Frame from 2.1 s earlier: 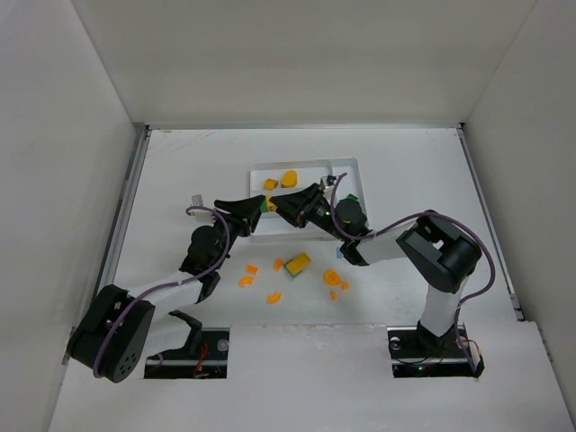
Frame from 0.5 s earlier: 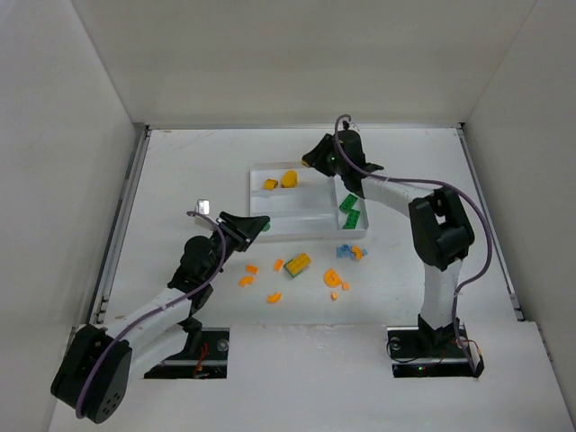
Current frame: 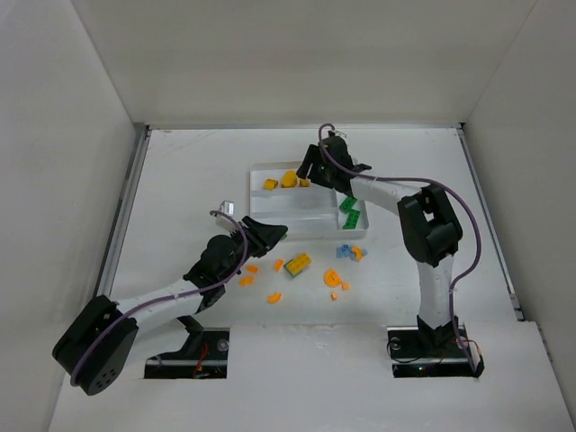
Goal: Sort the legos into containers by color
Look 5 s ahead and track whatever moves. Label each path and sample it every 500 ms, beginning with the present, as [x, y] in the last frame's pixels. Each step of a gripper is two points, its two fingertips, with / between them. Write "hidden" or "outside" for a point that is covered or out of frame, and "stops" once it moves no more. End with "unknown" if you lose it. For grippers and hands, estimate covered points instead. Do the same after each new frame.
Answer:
small green brick: [283, 236] hidden hidden [343, 217] [343, 217] [343, 217] [343, 217] [343, 217] [343, 217] hidden hidden
large rectangular yellow brick: [298, 264] [298, 264] [298, 264] [298, 264] [298, 264] [298, 264] [297, 264] [294, 265] [291, 263] [290, 245] [290, 214]
long green brick: [296, 267] [296, 267] [296, 267] [296, 267] [296, 267] [296, 267] [295, 267] [292, 268] [290, 267] [288, 250] [286, 221]
robot's left gripper: [280, 229]/[285, 226] [327, 219]/[334, 218] [353, 213]/[362, 213] [341, 208]/[358, 209] [284, 218]/[297, 216] [267, 227]/[279, 224] [261, 234]/[273, 231] [261, 234]/[272, 231] [260, 235]/[272, 231] [260, 231]/[271, 227] [257, 216]/[265, 211]
robot's right gripper: [299, 173]/[316, 178] [354, 188]/[357, 189] [392, 196]/[401, 202] [387, 199]/[395, 206] [319, 234]/[337, 233] [295, 267]/[320, 267] [287, 255]/[306, 260] [287, 252]/[303, 258] [292, 254]/[298, 257] [296, 234]/[300, 237] [298, 209]/[301, 214]

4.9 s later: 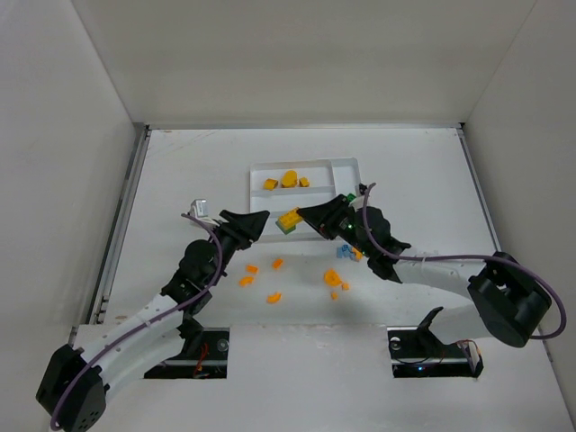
large rectangular yellow brick: [290, 218] [287, 202] [279, 184] [275, 180] [276, 176] [277, 172] [296, 159] [308, 178] [316, 168] [322, 167] [317, 175]
long green brick: [287, 225] [280, 209] [269, 189] [263, 185] [264, 182] [264, 180] [259, 180] [264, 214] [272, 233] [274, 238] [277, 239]
robot's left gripper: [257, 216]/[266, 211] [255, 209]/[260, 201] [262, 194]/[263, 186] [264, 182]/[265, 176] [264, 177]/[265, 173] [262, 176]/[264, 174] [257, 175]/[260, 175] [260, 213]/[266, 210] [268, 231]/[274, 229] [270, 236]/[277, 235] [273, 237]/[280, 235]
robot's right gripper: [298, 211]/[301, 215] [296, 194]/[296, 199] [288, 179]/[286, 186] [280, 179]/[277, 185] [281, 174]/[277, 180] [285, 167]/[280, 173] [304, 155]/[299, 161] [318, 173]/[318, 179] [325, 161]/[329, 166] [330, 157]/[336, 160] [319, 164]/[328, 167]

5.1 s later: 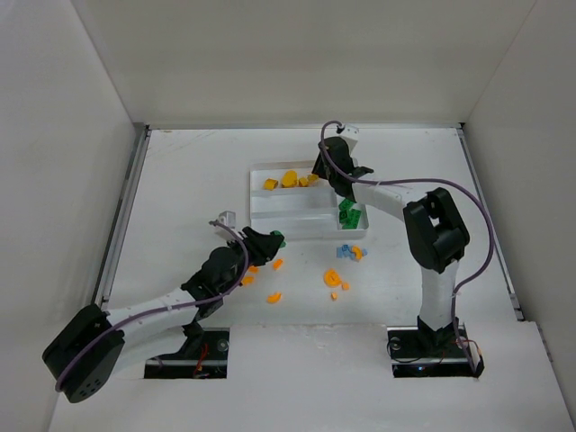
long green brick: [278, 239] [306, 217] [344, 194] [355, 193] stops
robot's left gripper: [274, 237]/[281, 235] [294, 220]/[302, 218] [338, 193]/[347, 193] [343, 186]/[358, 186] [310, 201]/[320, 201] [267, 248]/[279, 248] [269, 262]/[283, 264] [275, 261]/[284, 263] [277, 253]/[283, 254] [280, 220]/[286, 220] [278, 204]/[284, 203]
robot's right gripper: [319, 164]/[329, 167] [344, 167]/[347, 168] [379, 197]/[388, 203] [384, 200]/[392, 207] [374, 205]/[376, 206] [333, 219]/[336, 220] [333, 257]/[341, 257] [323, 273]/[344, 270] [317, 279]/[339, 273] [318, 281]/[340, 274] [323, 281]/[336, 276]

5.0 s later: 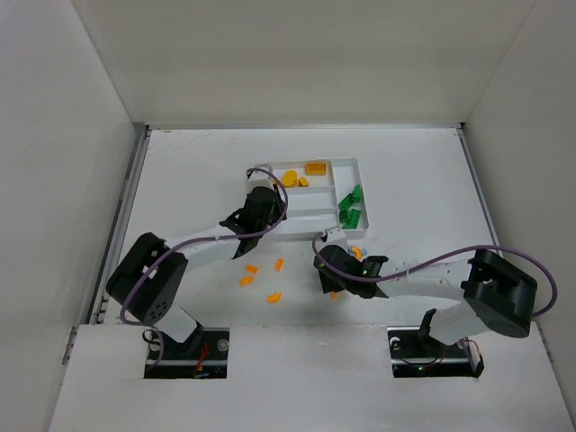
robot's left gripper: [278, 204]/[284, 204] [279, 201]/[285, 201] [270, 226]/[282, 225] [276, 256]/[292, 258] [273, 257]/[289, 260] [276, 259]/[288, 261] [279, 262]/[284, 263] [289, 202]/[294, 202] [285, 198]/[290, 198] [283, 199]/[292, 198] [282, 206]/[292, 205]
robot's right gripper: [323, 281]/[336, 276] [323, 280]/[334, 276] [313, 251]/[325, 249] [302, 199]/[313, 199] [304, 197]/[316, 196] [311, 194]/[329, 194] [340, 227]/[348, 227] [358, 246]/[364, 248] [356, 252]/[368, 255] [352, 255]/[364, 257] [355, 256]/[364, 258]

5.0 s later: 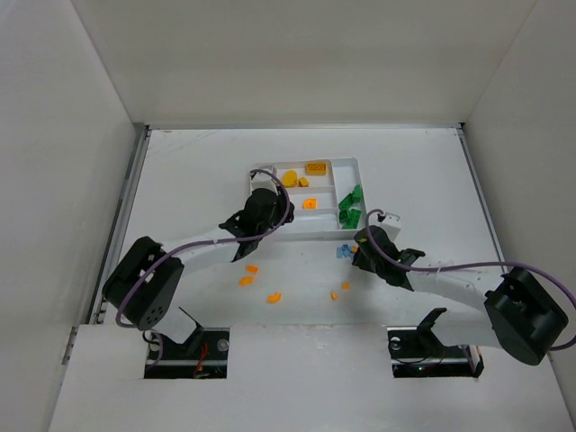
orange arch piece: [356, 252] [354, 249] [346, 236] hidden [310, 194] hidden [311, 203] stops
robot's left gripper: [282, 206]/[292, 205] [265, 221]/[275, 220] [264, 254]/[276, 255] [268, 279]/[286, 285] [267, 287]/[286, 295] [267, 289]/[286, 298] [270, 291]/[285, 299] [273, 295]/[281, 299] [269, 282]/[278, 284] [274, 239]/[282, 239] [273, 203]/[282, 201]
robot's right gripper: [355, 256]/[364, 258] [354, 251]/[358, 253] [349, 242]/[353, 243] [311, 208]/[315, 208] [311, 196]/[315, 196] [309, 198]/[320, 199] [321, 205]/[332, 205] [338, 246]/[348, 247] [332, 279]/[341, 278] [328, 291]/[339, 289] [326, 294]/[334, 292]

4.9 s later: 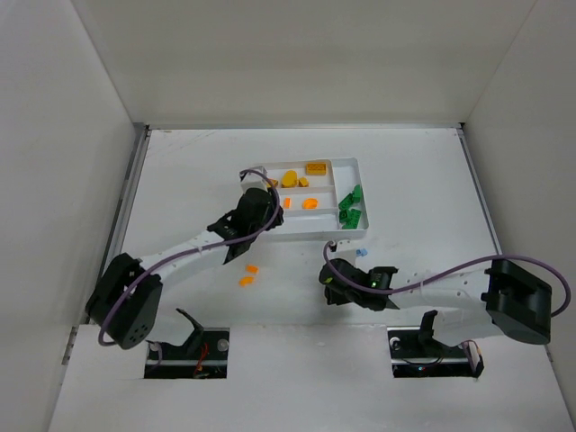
robot's left gripper: [273, 210]/[281, 209] [274, 199]/[282, 198] [270, 196]/[284, 194] [250, 234]/[263, 233] [243, 265]/[257, 264] [239, 274]/[257, 273] [242, 269]/[260, 268] [249, 266]/[260, 267] [254, 257]/[265, 257] [262, 215]/[272, 213] [270, 196]/[279, 194]
robot's right gripper: [326, 293]/[335, 291] [327, 293]/[331, 292] [327, 290]/[331, 290] [325, 217]/[328, 217] [326, 196]/[330, 197] [316, 194]/[330, 195] [323, 214]/[338, 216] [337, 248]/[352, 250] [342, 273]/[355, 273] [339, 278]/[351, 279] [339, 280]/[350, 280]

